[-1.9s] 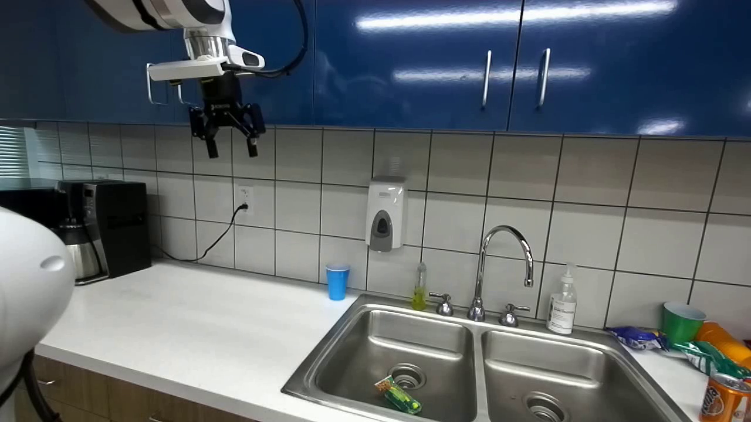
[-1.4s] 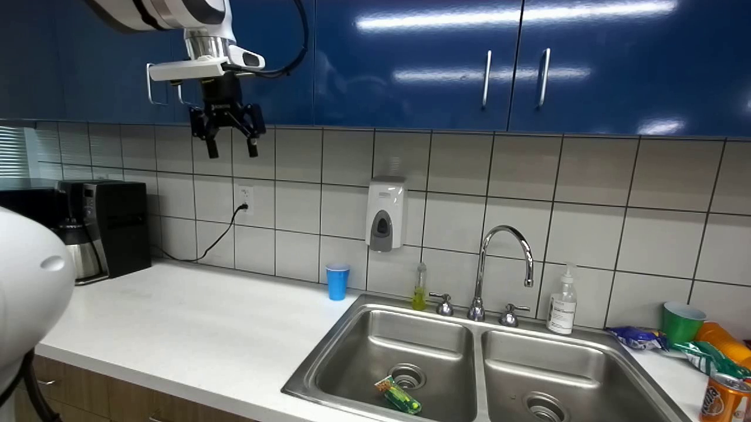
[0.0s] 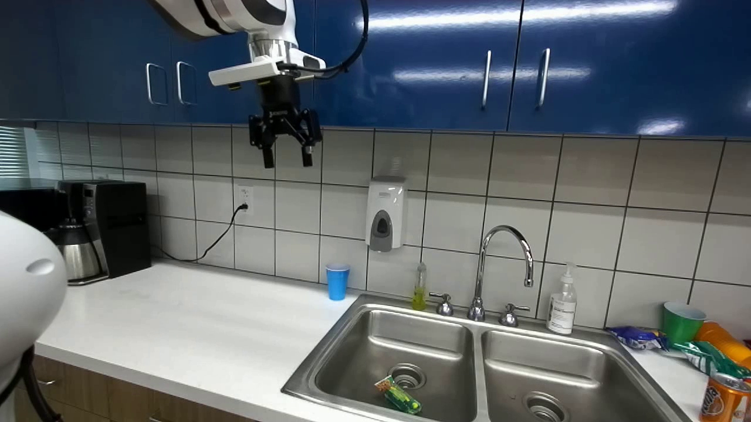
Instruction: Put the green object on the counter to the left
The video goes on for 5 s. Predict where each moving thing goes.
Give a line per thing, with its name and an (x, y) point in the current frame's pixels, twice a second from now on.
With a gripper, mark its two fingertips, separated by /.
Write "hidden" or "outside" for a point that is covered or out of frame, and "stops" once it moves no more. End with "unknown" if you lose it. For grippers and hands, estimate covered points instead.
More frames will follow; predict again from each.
gripper: (309, 166)/(272, 168) (307, 160)/(268, 163) (308, 167)/(265, 169) (320, 213)/(276, 213) (331, 248)/(289, 248) (347, 280)/(307, 279) (363, 306)/(325, 306) (370, 329)/(332, 328) (376, 347)/(339, 346) (382, 362)/(344, 361) (383, 367)/(346, 366)

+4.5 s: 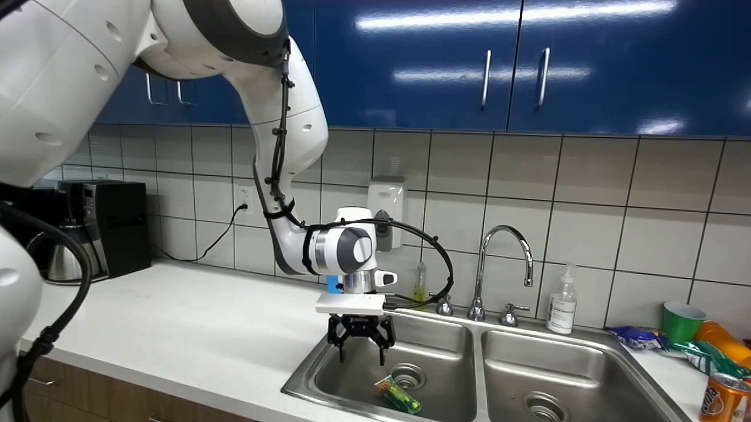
gripper: (382, 363)/(345, 362) (383, 367)/(346, 366) (383, 367)/(346, 366) (388, 369)/(351, 368) (395, 376)/(359, 374) (391, 382)/(355, 379) (394, 381)/(359, 380) (395, 382)/(360, 383) (399, 388)/(366, 390) (401, 389)/(370, 393) (404, 392)/(373, 396)

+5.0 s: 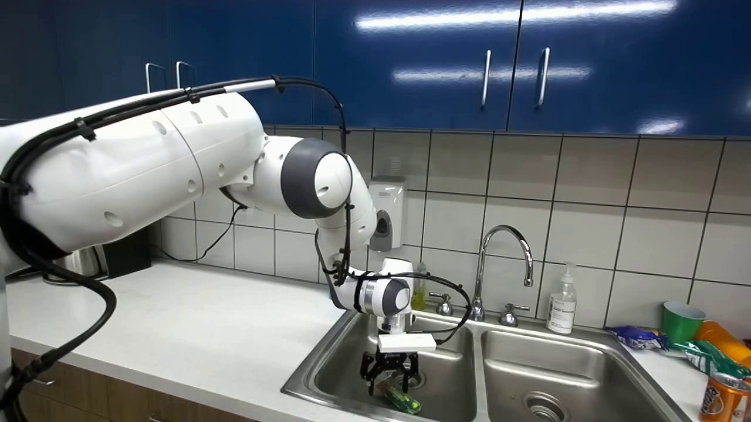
green snack packet: (398, 395) (398, 395) (398, 395) (398, 395) (398, 395) (402, 397) (406, 396) (408, 392) (410, 375) (408, 363) (403, 354)
gripper: (404, 392)/(373, 396) (408, 388)/(378, 393) (411, 391)/(382, 396) (413, 394)/(384, 399) (416, 396)/(387, 401) (414, 401)/(395, 404) (412, 401)/(399, 403) (414, 396)/(400, 397) (416, 379)/(402, 380) (415, 367)/(401, 368) (412, 362)/(397, 362)

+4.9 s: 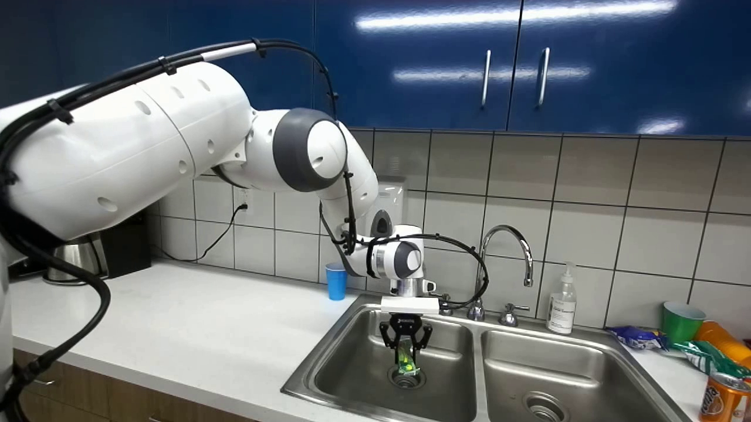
green snack packet: (406, 356) (395, 349) (381, 342) (369, 337) (352, 334) (330, 333) (304, 335) (280, 339) (266, 344) (256, 351) (251, 355)
gripper: (414, 364)/(399, 364) (405, 358)/(389, 357) (389, 348)/(373, 348) (378, 343)/(361, 343) (361, 338)/(344, 340) (340, 336)/(323, 339) (313, 338)/(296, 343) (289, 342)/(272, 347) (274, 347)/(257, 353) (263, 355)/(246, 360) (256, 359)/(239, 365)

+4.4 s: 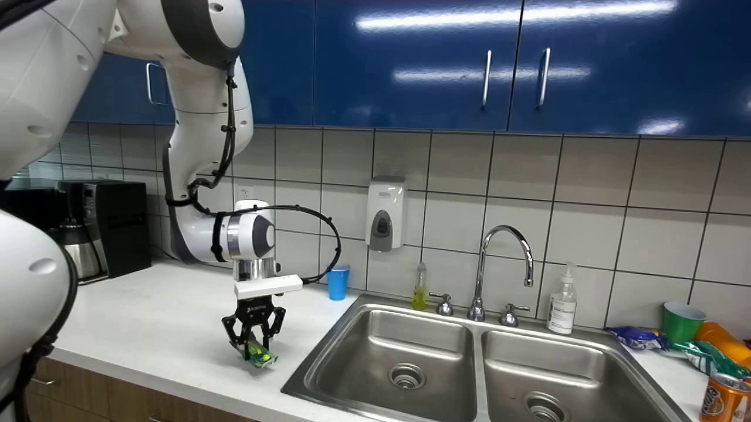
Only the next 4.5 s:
green snack packet: (257, 351) (252, 354) (246, 358) stops
gripper: (265, 353)/(248, 359) (257, 359)/(240, 364) (257, 359)/(234, 366) (263, 350)/(227, 361) (269, 337)/(234, 348) (287, 323)/(252, 332) (314, 314)/(278, 321) (336, 312)/(299, 317) stops

